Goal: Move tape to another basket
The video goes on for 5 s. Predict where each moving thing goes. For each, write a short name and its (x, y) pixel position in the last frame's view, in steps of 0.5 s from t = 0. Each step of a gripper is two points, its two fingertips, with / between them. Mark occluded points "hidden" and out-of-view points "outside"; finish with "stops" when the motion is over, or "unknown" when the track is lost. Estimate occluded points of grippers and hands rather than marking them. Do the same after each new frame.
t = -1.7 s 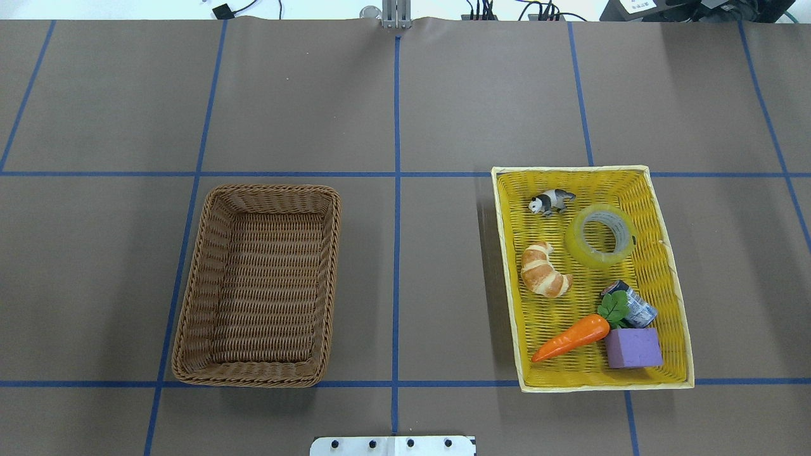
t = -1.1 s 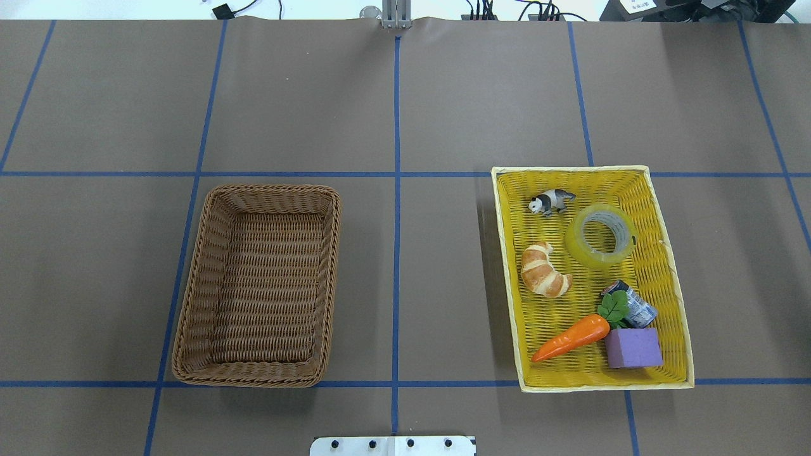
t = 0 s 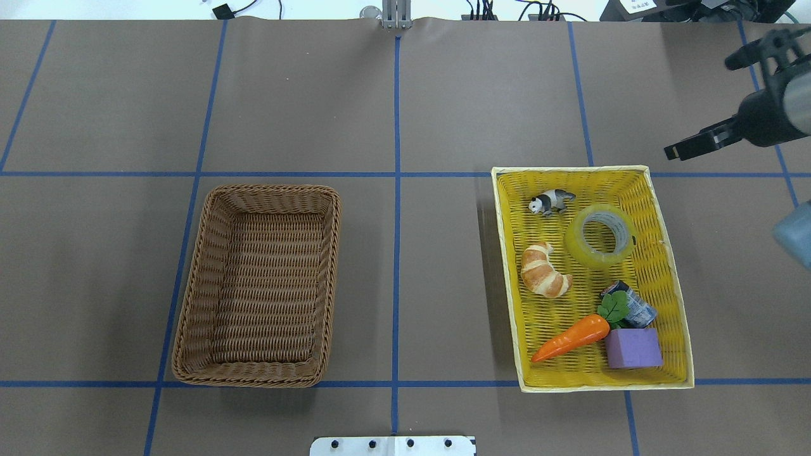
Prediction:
yellow tape roll: (599, 236) (599, 236) (604, 230) (611, 221) (618, 212) (630, 154) (545, 106) (451, 117) (378, 129) (359, 146) (341, 159)
robot's left gripper: outside outside outside outside outside outside outside/(19, 103) (122, 87)/(145, 94) (215, 104)/(233, 116) (289, 126)/(310, 136) (302, 134)/(324, 142)
robot's right gripper: (666, 155)/(705, 136) (608, 208)/(645, 184) (601, 232)/(633, 207) (606, 234)/(619, 221) (627, 203)/(635, 196) (648, 145)/(658, 140) (556, 106)/(566, 103) (444, 105)/(456, 104) (392, 130)/(404, 128) (369, 146)/(380, 144) (357, 156)/(369, 154)

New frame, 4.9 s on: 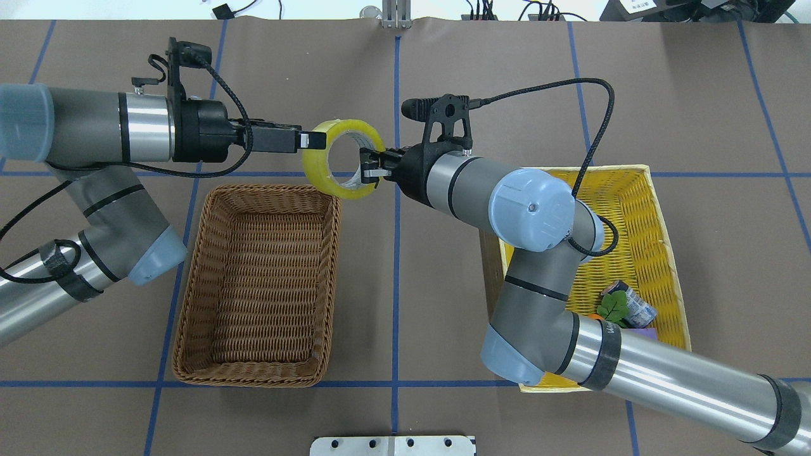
yellow tape roll: (345, 158) (334, 162) (336, 168) (335, 168) (318, 181) (294, 202) (256, 224) (260, 241) (264, 257) (268, 271) (266, 271)
robot's left gripper: (301, 133)/(323, 141) (312, 140)/(334, 145) (329, 143)/(343, 145) (327, 144)/(340, 143) (310, 156)/(322, 157) (287, 178)/(296, 169) (250, 205)/(255, 191) (247, 232)/(253, 219) (260, 248)/(267, 236) (260, 252)/(271, 242) (252, 241)/(264, 229)
robot's right gripper: (361, 155)/(373, 153) (350, 156)/(362, 154) (348, 163)/(373, 158) (371, 197)/(418, 185) (472, 146)/(517, 141) (625, 88)/(675, 74) (794, 97)/outside outside outside stops

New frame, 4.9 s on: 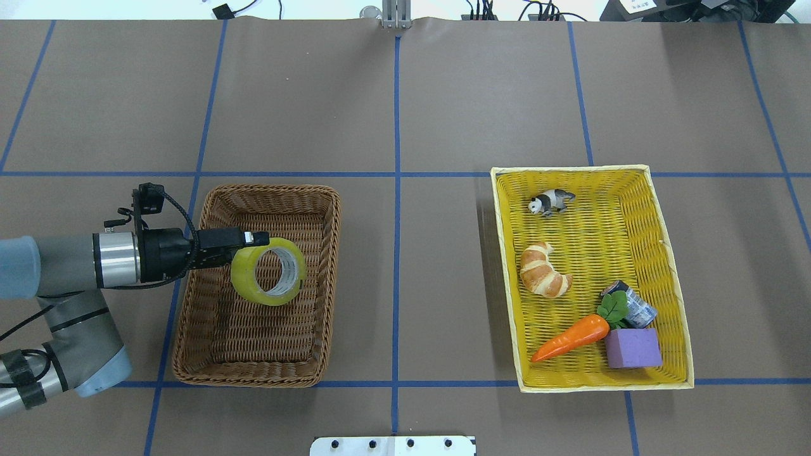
robot's left gripper: (254, 249)/(268, 237) (228, 212)/(241, 210) (180, 168)/(198, 173) (78, 113)/(115, 130) outside outside outside outside outside stops

